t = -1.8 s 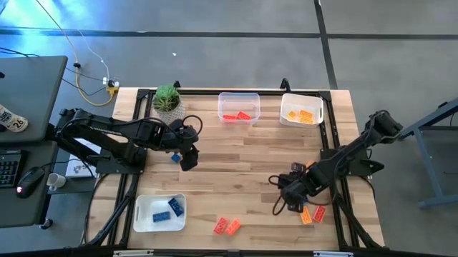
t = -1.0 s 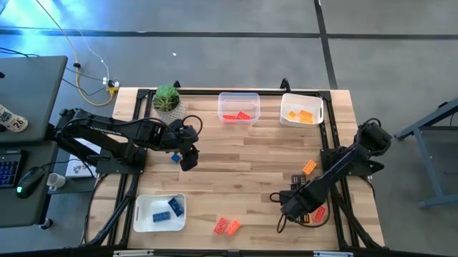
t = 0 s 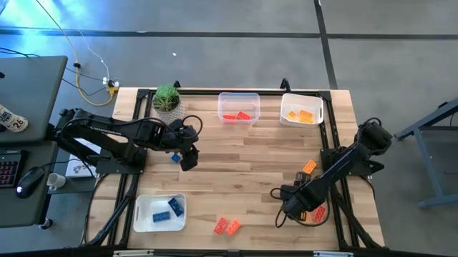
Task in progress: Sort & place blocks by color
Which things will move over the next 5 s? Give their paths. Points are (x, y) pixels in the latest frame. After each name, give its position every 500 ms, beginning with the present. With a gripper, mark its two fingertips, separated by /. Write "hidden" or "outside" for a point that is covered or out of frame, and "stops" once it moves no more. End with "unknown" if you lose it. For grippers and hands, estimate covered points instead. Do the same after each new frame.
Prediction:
long blue brick: hidden hidden hidden hidden hidden (266, 176) (253, 159) (242, 143) (234, 134) (230, 134) (229, 134)
robot's left gripper: (195, 141)/(199, 151) (195, 141)/(199, 151) (195, 141)/(199, 151) (195, 141)/(199, 151) (195, 140)/(199, 150) (200, 140)/(204, 149) (213, 135)/(215, 145) (218, 134)/(219, 145) (217, 131)/(219, 143) (222, 134)/(223, 146) (225, 131)/(226, 142)
robot's right gripper: (295, 203)/(297, 192) (296, 203)/(296, 192) (297, 205)/(297, 194) (298, 204)/(298, 195) (294, 199)/(295, 194) (268, 180)/(272, 177) (250, 158)/(253, 155) (239, 141)/(242, 138) (232, 131)/(234, 127) (228, 134)/(230, 130) (228, 134)/(229, 130)

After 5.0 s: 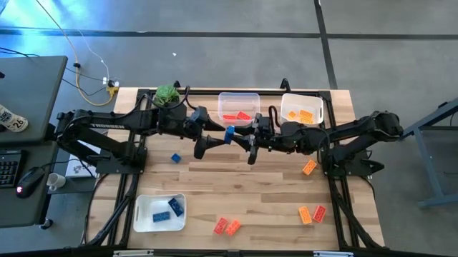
long blue brick: (229, 134) (230, 129) (230, 128) (228, 131) (202, 162) (177, 192) hidden hidden (157, 207) stops
robot's left gripper: (225, 131)/(226, 142) (230, 126)/(231, 138) (233, 125)/(234, 136) (230, 132)/(231, 137) (205, 167)/(205, 172) (173, 190)/(173, 195) (153, 205)/(154, 210) (153, 205)/(153, 214) (152, 206)/(152, 217) (162, 184)/(161, 195) (179, 150)/(182, 160)
robot's right gripper: (228, 134)/(229, 130) (229, 130)/(230, 126) (229, 128)/(230, 124) (228, 131)/(231, 121) (228, 126)/(232, 117) (228, 118)/(233, 109) (229, 115)/(233, 106) (229, 116)/(234, 107) (230, 120)/(235, 112) (240, 131)/(248, 128) (255, 149)/(265, 148)

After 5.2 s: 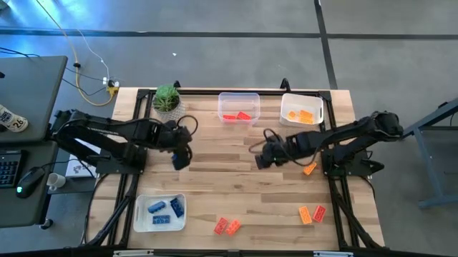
robot's left gripper: (186, 143)/(189, 153) (201, 134)/(204, 144) (205, 127)/(208, 137) (205, 127)/(208, 137) (205, 127)/(209, 137) (205, 127)/(209, 137) (206, 130)/(209, 139) (197, 139)/(201, 147) (195, 147)/(199, 155) (194, 154)/(199, 162) (186, 156)/(191, 163)
robot's right gripper: (260, 163)/(270, 161) (275, 195)/(285, 191) (294, 205)/(305, 203) (296, 212)/(307, 209) (299, 212)/(309, 209) (293, 205)/(299, 204) (285, 165)/(291, 164) (291, 122)/(296, 121) (293, 103)/(298, 102) (293, 105)/(302, 102) (278, 111)/(287, 107)

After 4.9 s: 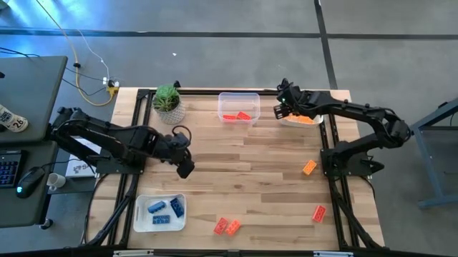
red brick: (233, 227) (233, 227) (233, 227) (233, 227) (233, 227) (233, 227) (233, 227) (233, 227) (233, 227) (230, 227) (228, 209)
robot's left gripper: (188, 156)/(194, 163) (181, 156)/(187, 163) (182, 153)/(187, 162) (181, 155)/(188, 162) stops
robot's right gripper: (284, 108)/(294, 106) (252, 126)/(259, 120) (236, 150)/(239, 141) (236, 168)/(234, 156) (231, 207)/(225, 193) (235, 221)/(227, 209) (239, 230)/(231, 219) (239, 230)/(231, 221) (237, 230)/(231, 222) (237, 228)/(232, 221) (236, 222)/(234, 217)

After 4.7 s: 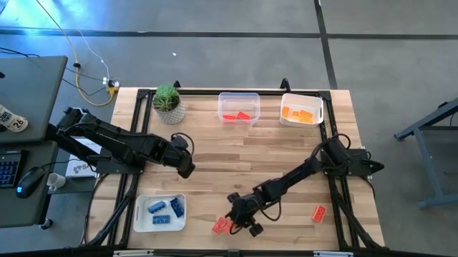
red brick: (229, 226) (228, 198) (226, 169) (225, 146) hidden hidden hidden hidden hidden (252, 111) (252, 111)
robot's left gripper: (180, 157)/(187, 163) (181, 156)/(188, 162) (185, 148)/(191, 157) (187, 142)/(191, 151) (187, 139)/(191, 149) (187, 136)/(191, 147) (186, 139)/(190, 149) (178, 141)/(183, 150) (176, 144)/(183, 151) (173, 152)/(180, 158) (171, 156)/(179, 161)
robot's right gripper: (236, 226)/(233, 222) (238, 215)/(236, 210) (233, 188)/(234, 183) (229, 145)/(232, 142) (234, 111)/(238, 109) (245, 111)/(252, 110) (239, 111)/(246, 109) (229, 111)/(236, 107) (228, 101)/(234, 95) stops

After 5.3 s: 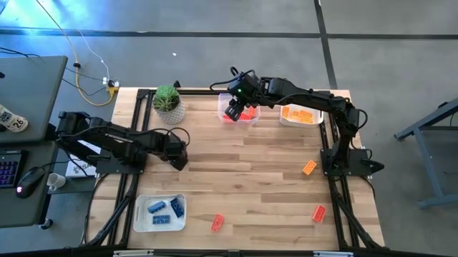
robot's left gripper: (170, 155)/(177, 160) (175, 161)/(178, 164) (171, 180)/(174, 183) (163, 202)/(165, 205) (154, 210)/(158, 215) (155, 210)/(159, 215) (166, 201)/(169, 207) (181, 170)/(183, 176) (186, 156)/(188, 163) (187, 149)/(189, 156) (187, 150)/(189, 157)
robot's right gripper: (231, 102)/(236, 95) (231, 103)/(236, 96) (233, 104)/(237, 97) (233, 104)/(237, 96) (233, 104)/(237, 96) (233, 104)/(238, 97) (252, 119)/(257, 112) (262, 129)/(267, 122) (275, 152)/(280, 145) (292, 167)/(300, 163) (298, 165)/(307, 165)

